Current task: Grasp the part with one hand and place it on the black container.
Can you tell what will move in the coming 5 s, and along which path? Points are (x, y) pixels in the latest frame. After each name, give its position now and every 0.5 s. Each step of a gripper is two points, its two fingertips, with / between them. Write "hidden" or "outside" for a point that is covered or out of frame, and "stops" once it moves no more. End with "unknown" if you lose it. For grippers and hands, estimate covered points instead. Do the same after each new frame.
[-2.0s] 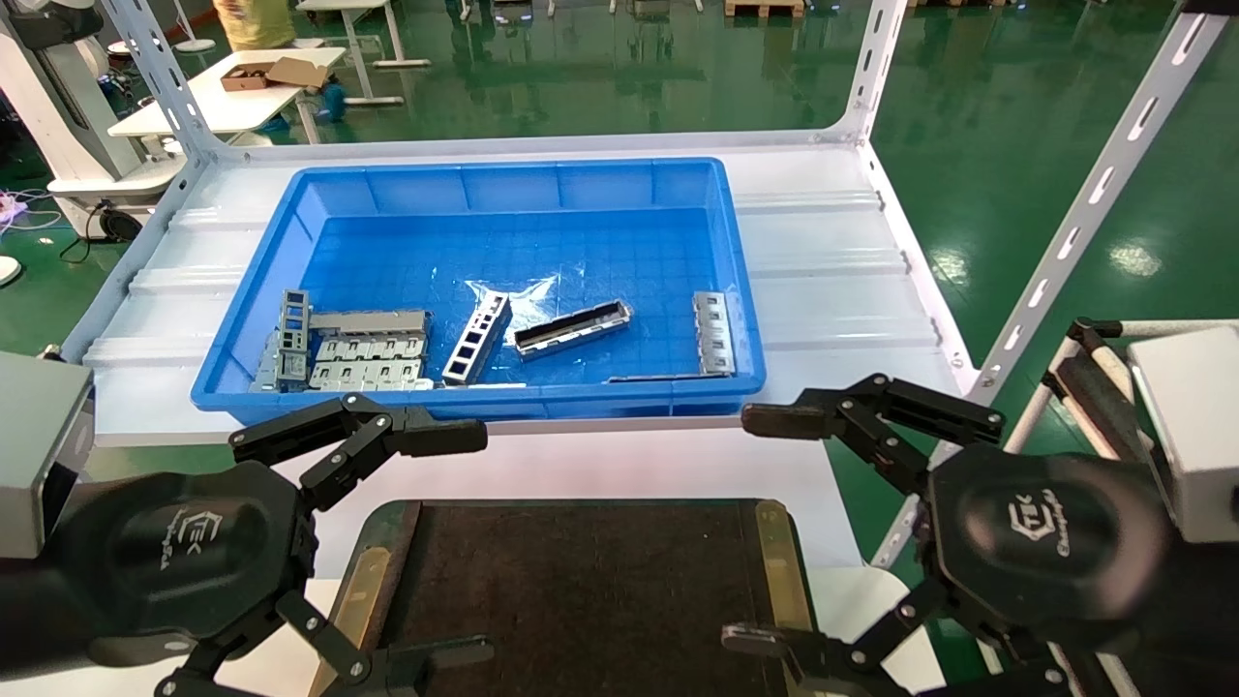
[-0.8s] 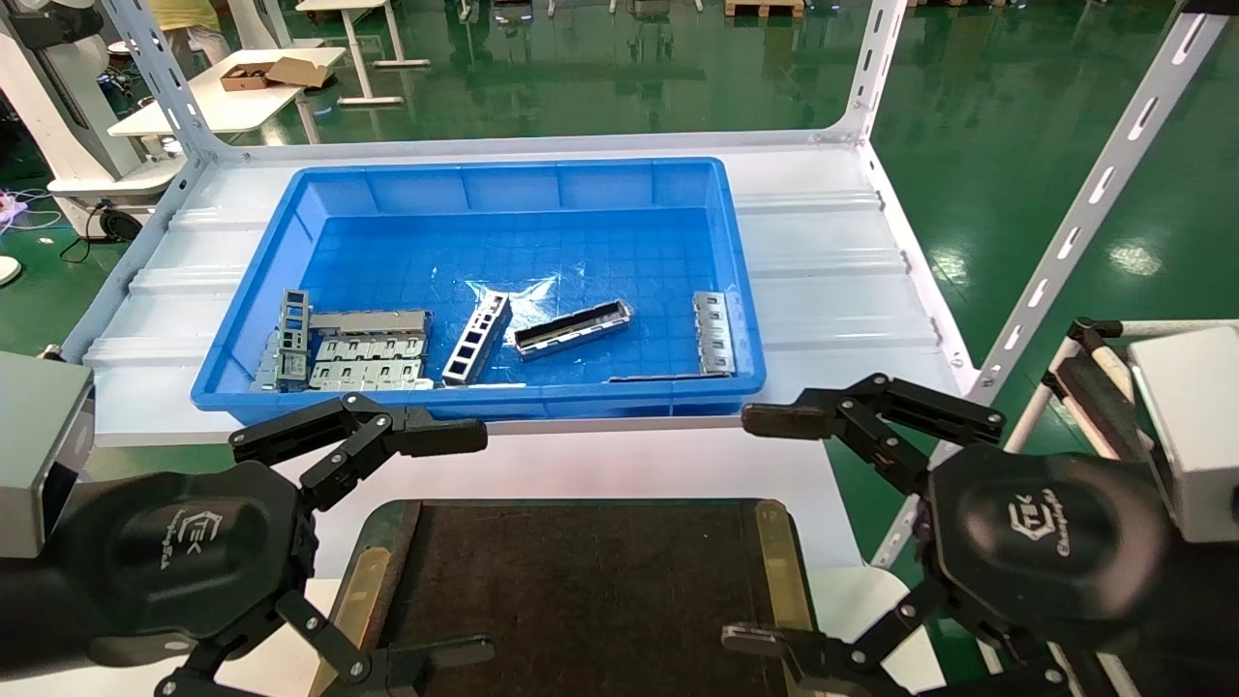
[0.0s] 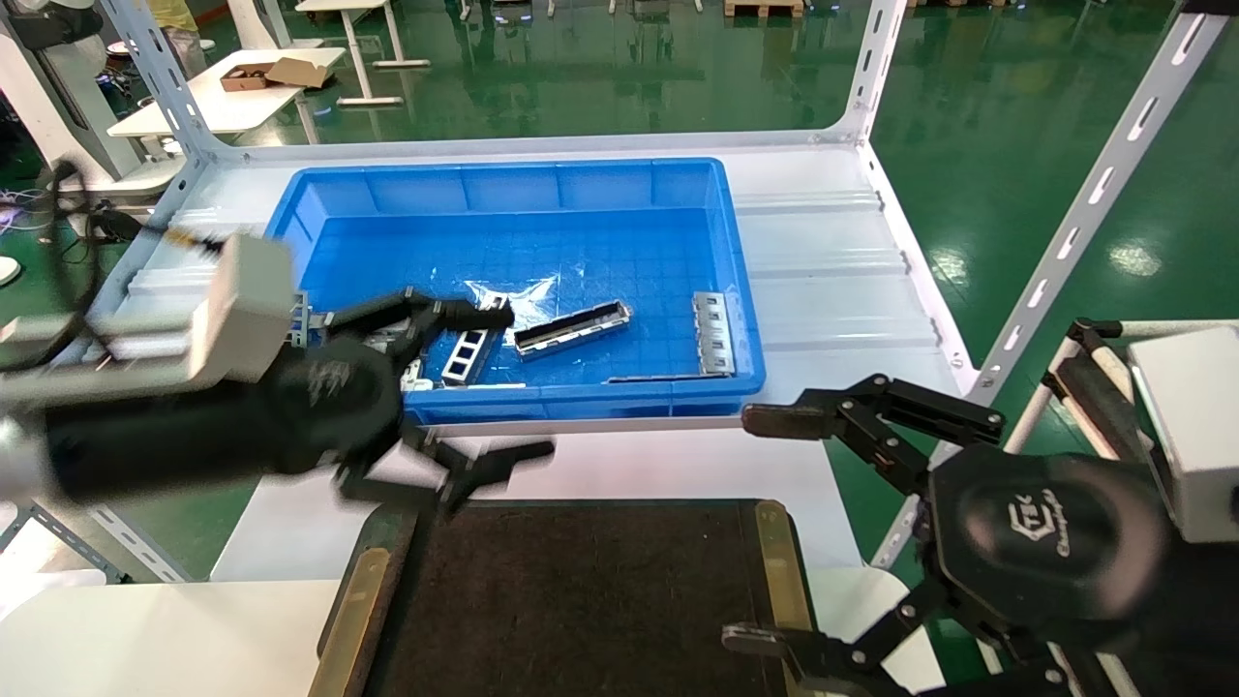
slotted metal bracket: (573, 327) (573, 327) (573, 327) (573, 327) (573, 327) (573, 327) (573, 327) (573, 327) (589, 312) (594, 401) (597, 517)
robot's left gripper: (509, 423)/(483, 317) (589, 314)/(547, 246) (627, 287)/(579, 235) (628, 290)/(579, 245) (604, 314)/(556, 270) (587, 337)/(540, 293) (576, 346)/(533, 306) (575, 345)/(546, 317) (588, 313)/(575, 300) (582, 288)/(574, 273) (569, 469)/(565, 447)
robot's right gripper: (751, 609)/(760, 441) (751, 609)/(760, 441) (751, 609)/(760, 441) (751, 609)/(760, 441) (751, 609)/(760, 441) (751, 609)/(760, 441) (745, 598)/(754, 447) (729, 564)/(736, 469) (722, 530)/(725, 498) (722, 518)/(723, 509) (722, 517)/(723, 509)

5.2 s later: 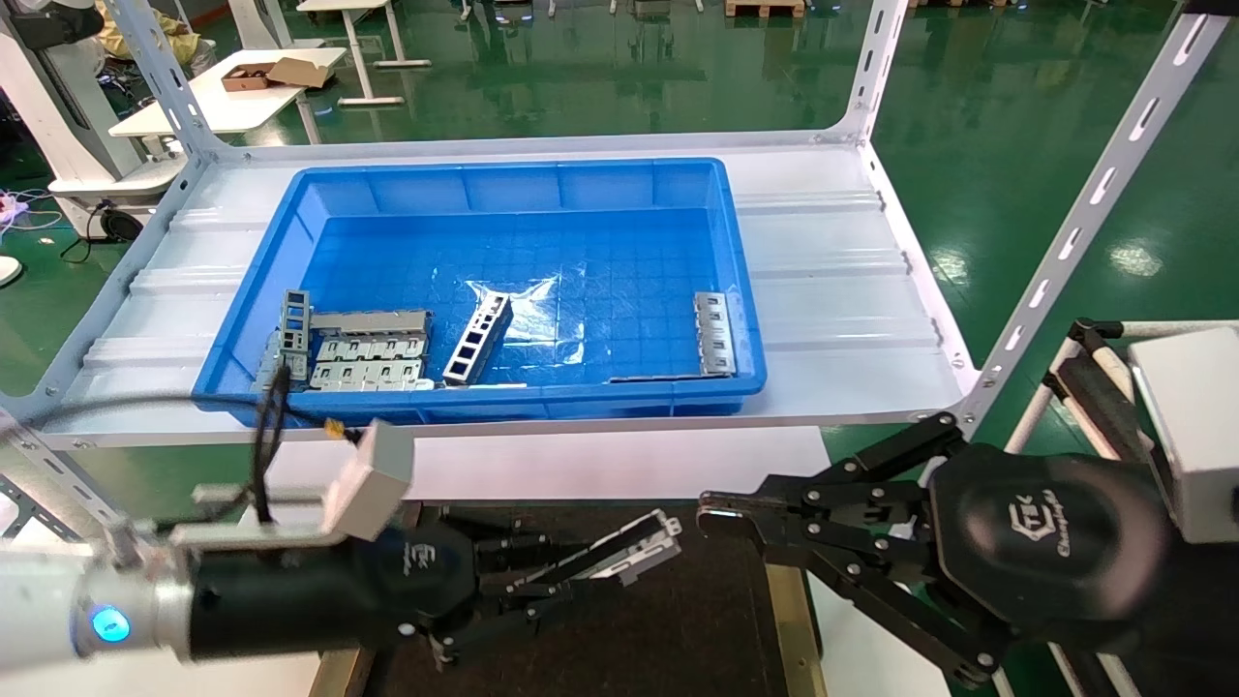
slotted metal bracket: (598, 563) (593, 573) (591, 573) (589, 563) (581, 569) (582, 579) (586, 583) stops
robot's left gripper: (578, 546)/(573, 526) (585, 594)/(574, 583) (591, 568)/(578, 564) (591, 560)/(578, 560) (584, 565)/(571, 567) (585, 574)/(572, 577) (584, 579)/(571, 582) (587, 576)/(570, 580) (595, 563)/(562, 563) (554, 610)/(513, 579) (490, 635)/(457, 577)
robot's right gripper: (722, 517)/(723, 509) (722, 517)/(723, 509) (722, 517)/(723, 509) (722, 517)/(723, 509) (722, 517)/(723, 509) (722, 517)/(723, 509) (722, 517)/(723, 509) (722, 524)/(724, 503) (725, 553)/(732, 478) (741, 593)/(751, 450) (751, 608)/(760, 441)

